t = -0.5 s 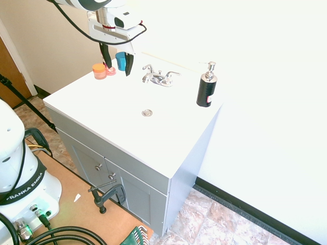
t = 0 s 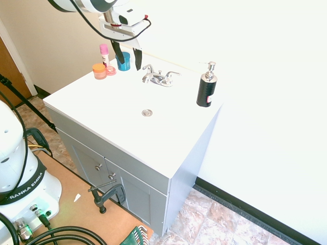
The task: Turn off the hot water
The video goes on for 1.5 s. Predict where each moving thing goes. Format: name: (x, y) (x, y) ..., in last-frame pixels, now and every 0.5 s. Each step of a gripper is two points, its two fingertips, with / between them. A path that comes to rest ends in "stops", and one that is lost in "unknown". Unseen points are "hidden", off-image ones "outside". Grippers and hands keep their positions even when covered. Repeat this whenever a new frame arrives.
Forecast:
robot gripper: (123, 63)/(138, 70) (143, 65)/(156, 69) (145, 71)/(157, 75) (141, 66)/(153, 71)

